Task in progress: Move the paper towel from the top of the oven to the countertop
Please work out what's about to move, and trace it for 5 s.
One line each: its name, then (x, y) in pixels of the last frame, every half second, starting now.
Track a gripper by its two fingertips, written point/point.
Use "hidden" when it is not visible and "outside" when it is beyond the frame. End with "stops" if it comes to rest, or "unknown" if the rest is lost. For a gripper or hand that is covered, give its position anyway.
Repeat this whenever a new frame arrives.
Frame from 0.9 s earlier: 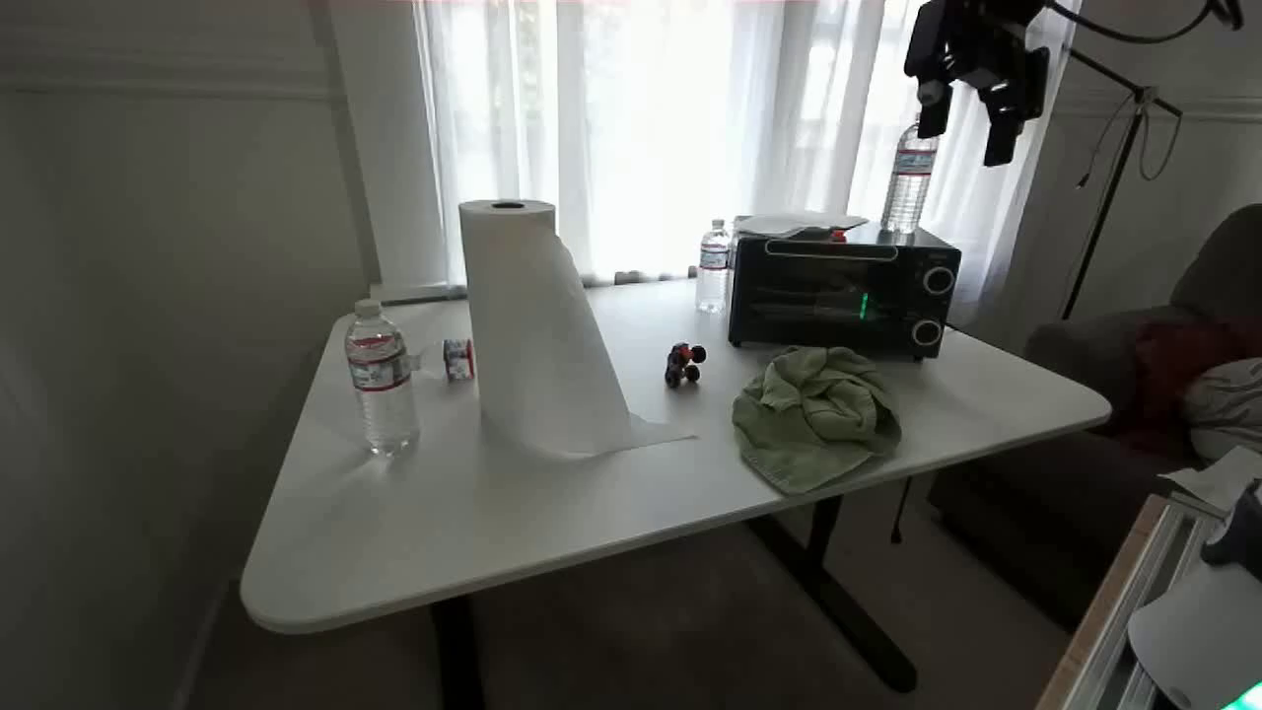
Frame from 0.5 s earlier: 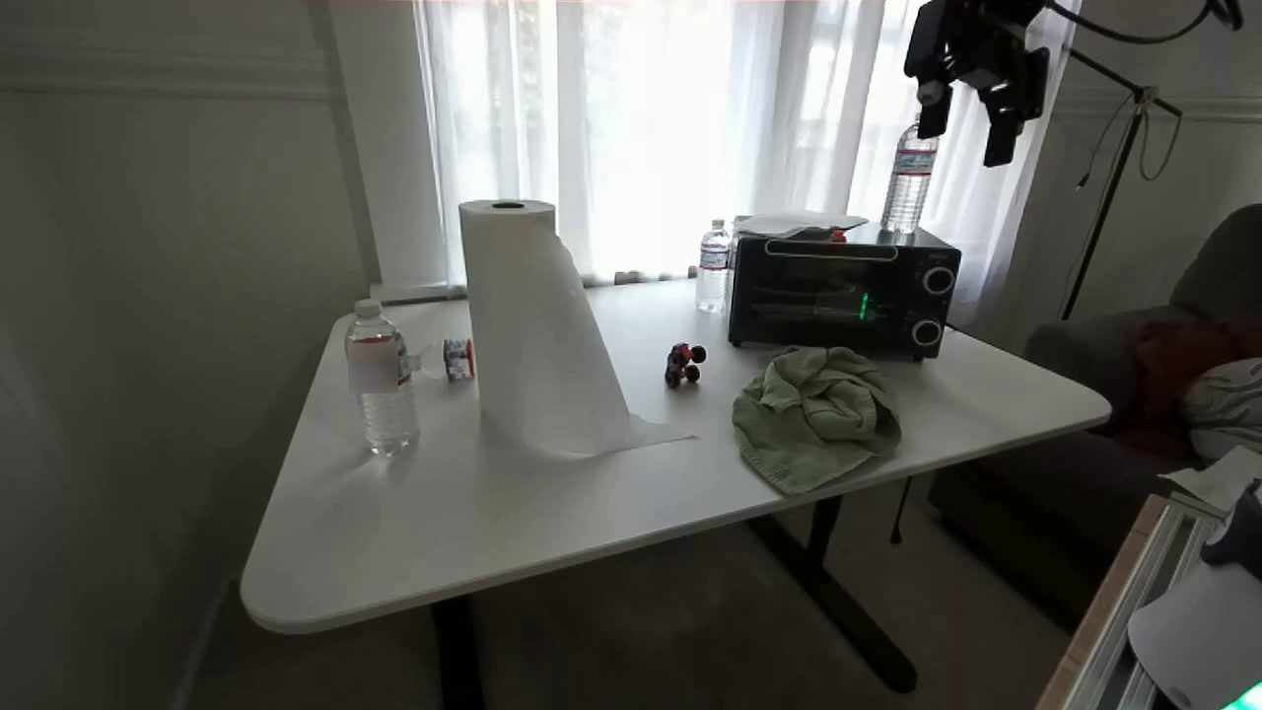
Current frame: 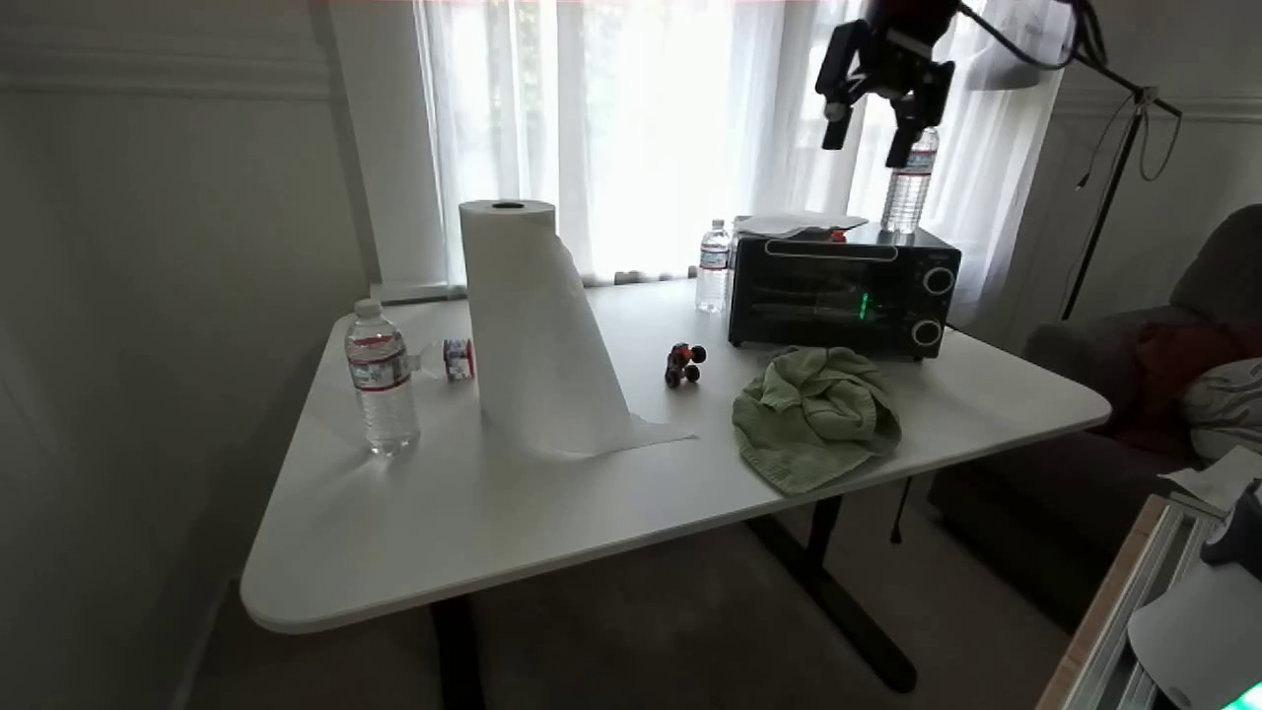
gripper: (894, 168)/(835, 152) (802, 124)/(745, 113) (820, 97)/(767, 89) (835, 132)/(784, 126) (833, 133)/(783, 127) (855, 168)/(806, 168) (860, 200)/(811, 202) (855, 213)/(806, 216) (842, 224)/(796, 226) (830, 227)/(797, 229) (811, 227)/(803, 228)

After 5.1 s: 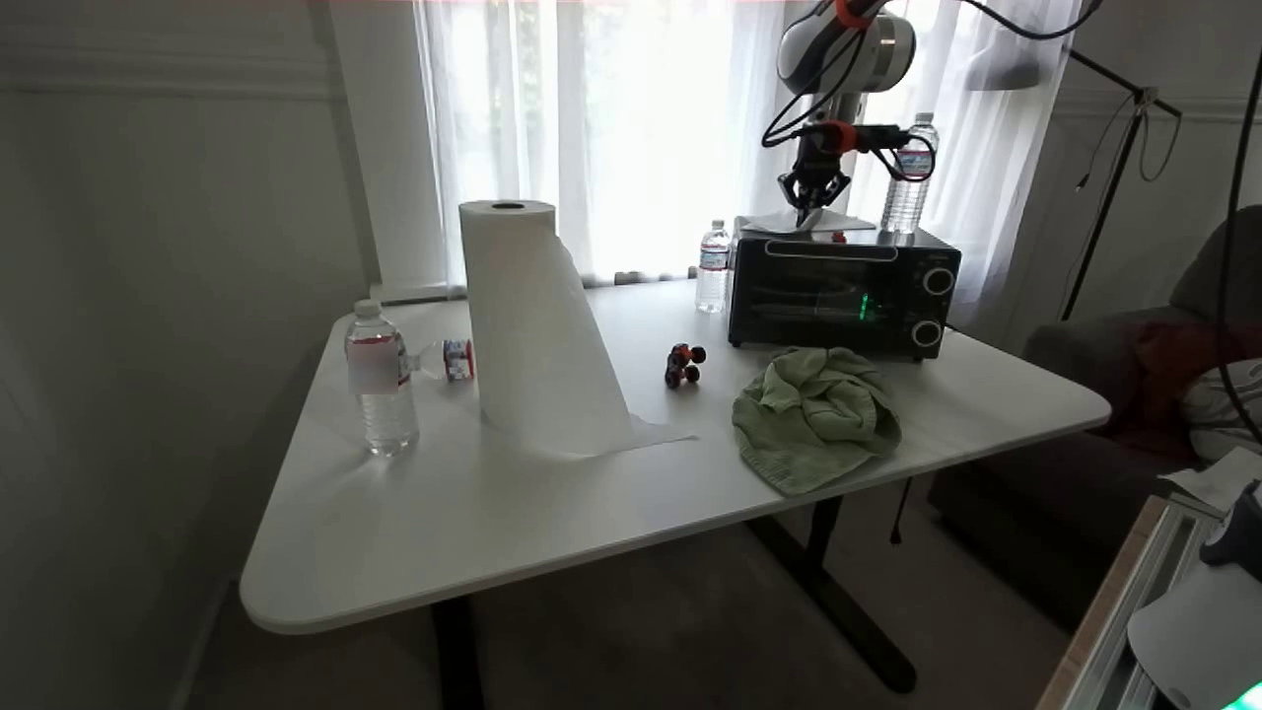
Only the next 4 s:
white paper towel sheet: (807, 223) (784, 221) (761, 223) (746, 229) (732, 248) (705, 284) (664, 318) (616, 357) (605, 365)
gripper: (808, 228)/(803, 228) (780, 223)/(779, 223) (760, 226)/(759, 227) (754, 239)/(753, 239) (750, 248)/(749, 248) (719, 299)/(719, 299) (681, 298)/(681, 301) (674, 285)/(670, 298) (688, 248)/(663, 262)

